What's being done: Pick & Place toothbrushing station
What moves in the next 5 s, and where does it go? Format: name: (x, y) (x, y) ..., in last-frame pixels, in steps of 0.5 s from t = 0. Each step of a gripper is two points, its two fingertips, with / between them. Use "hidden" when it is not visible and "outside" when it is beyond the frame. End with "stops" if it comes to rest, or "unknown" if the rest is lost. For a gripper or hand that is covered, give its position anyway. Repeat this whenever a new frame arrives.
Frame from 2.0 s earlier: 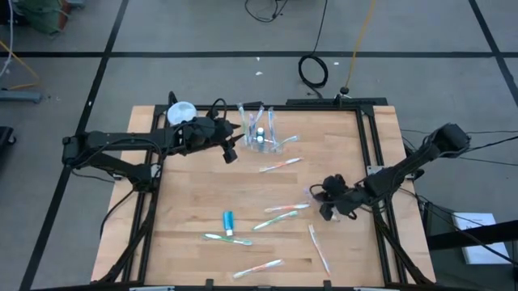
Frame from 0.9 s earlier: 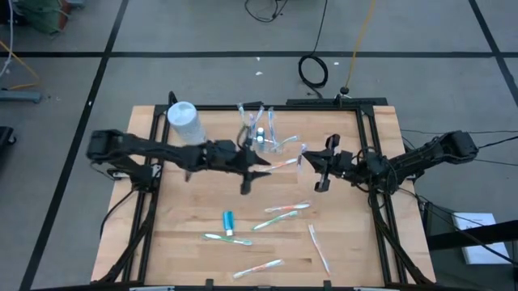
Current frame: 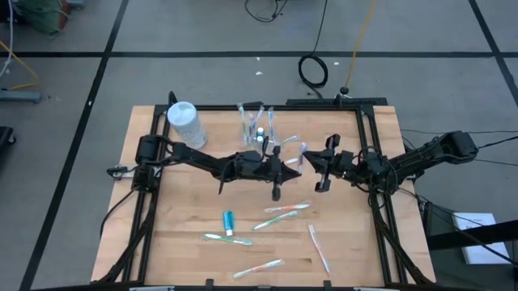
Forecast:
purple wrapped toothbrush: (302, 158) (301, 157) (300, 156) (299, 156) (298, 157) (297, 157) (296, 157) (291, 148) (285, 130) stops
robot's left gripper: (301, 175)/(301, 175) (303, 172)/(303, 173) (303, 171)/(303, 172) (302, 167)/(303, 175) (299, 163)/(301, 175) (301, 165)/(301, 169) (298, 166)/(298, 167) (293, 162)/(294, 162) (284, 137)/(284, 138) (281, 132)/(282, 133) (278, 133)/(281, 137)

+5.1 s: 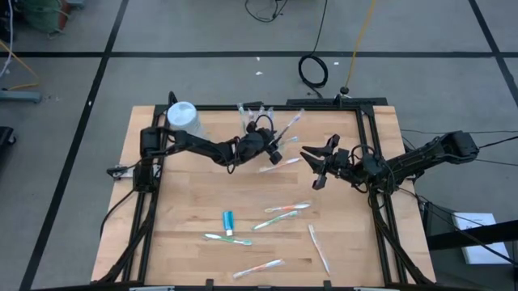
purple wrapped toothbrush: (287, 127) (287, 127) (287, 128) (287, 128) (283, 129) (276, 131) stops
robot's left gripper: (277, 132)/(281, 137) (277, 133)/(281, 138) (252, 124)/(255, 130) (223, 126)/(226, 131) (228, 129)/(230, 134) stops
robot's right gripper: (301, 152)/(303, 148) (302, 147)/(304, 143) (301, 136)/(306, 132) (296, 127)/(300, 124) (287, 123)/(291, 120) (280, 125)/(280, 125) (278, 133)/(278, 133) (276, 127)/(278, 125) (271, 125)/(273, 122) (272, 124)/(272, 123) (274, 131)/(274, 131)

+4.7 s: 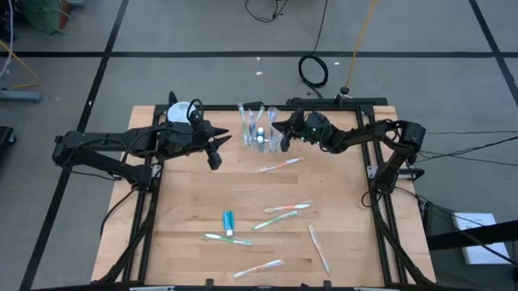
green wrapped toothbrush: (227, 239) (227, 239) (227, 239) (227, 239) (227, 239) (227, 239) (227, 239) (227, 239) (227, 239) (232, 240) (243, 196)
robot's left gripper: (229, 130)/(231, 135) (229, 131)/(232, 136) (229, 131)/(231, 136) (229, 131)/(231, 136) (227, 133)/(229, 138) (233, 155)/(233, 161) (243, 204)/(243, 209) (247, 236)/(245, 242) (245, 236)/(243, 247) (245, 243)/(244, 247) (251, 187)/(251, 187)
robot's right gripper: (272, 124)/(272, 124) (273, 133)/(273, 133) (273, 133)/(273, 133) (275, 135)/(277, 131) (295, 143)/(297, 139) (297, 153)/(299, 149) (298, 162)/(299, 157) (298, 162)/(299, 157) (299, 172)/(300, 167) (297, 176)/(298, 171) (297, 176)/(298, 171)

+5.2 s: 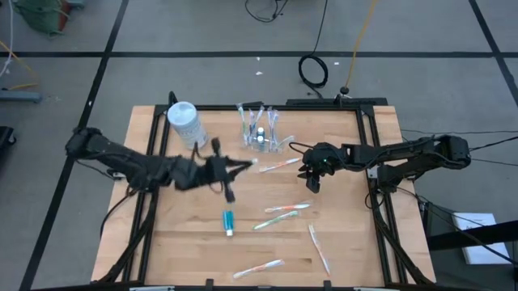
green wrapped toothbrush: (248, 167) (246, 129) stops
orange wrapped toothbrush: (281, 165) (281, 165) (281, 165) (281, 165) (281, 165) (281, 165) (281, 165) (276, 152) (271, 140) (266, 127) (270, 129)
robot's left gripper: (253, 163)/(253, 164) (244, 118)/(244, 118) (247, 123)/(247, 124) (242, 123)/(246, 127) (231, 120)/(237, 128) (224, 135)/(229, 145) stops
robot's right gripper: (297, 176)/(298, 171) (297, 174)/(298, 169) (298, 167)/(299, 163) (292, 163)/(293, 158) (273, 177)/(272, 171) (267, 172)/(268, 166) (271, 170)/(271, 168) (256, 152)/(256, 152) (259, 121)/(259, 121) (267, 127)/(267, 126) (274, 125)/(274, 125)

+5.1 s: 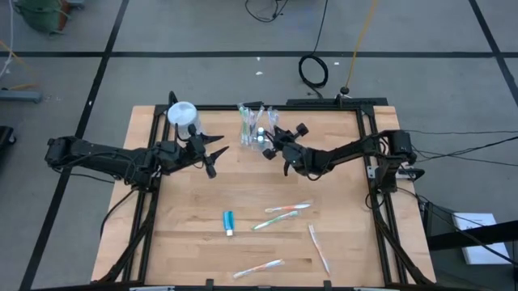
orange wrapped toothbrush: (258, 268) (258, 268) (258, 268) (258, 268) (258, 268) (258, 268) (256, 270) (253, 273) (251, 275) (244, 214) (236, 148)
robot's left gripper: (225, 137)/(229, 147) (225, 137)/(229, 147) (225, 137)/(229, 147) (227, 144)/(231, 154) (232, 192)/(229, 202) (229, 228)/(223, 237) (241, 253)/(234, 262) (239, 280)/(232, 289) (237, 274)/(235, 278) (231, 217)/(231, 217) (217, 136)/(217, 136)
robot's right gripper: (275, 126)/(275, 126) (275, 127)/(275, 127) (272, 128)/(277, 125) (270, 140)/(277, 133) (270, 158)/(275, 151) stops

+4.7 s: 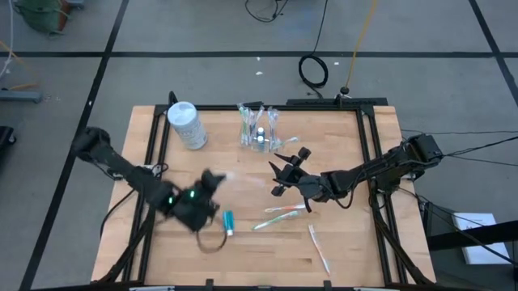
orange wrapped toothbrush: (239, 179) (234, 127) (238, 135) (241, 133) (244, 131) (244, 133) (244, 135) (242, 132) stops
robot's left gripper: (226, 177)/(226, 177) (217, 125)/(217, 125) (231, 130)/(230, 130) (248, 124)/(247, 125) (246, 127)/(245, 127) (248, 130)/(247, 131) (252, 131)/(247, 136) (244, 136)/(245, 145) (223, 158)/(223, 167) (228, 164)/(227, 173) (232, 163)/(232, 172)

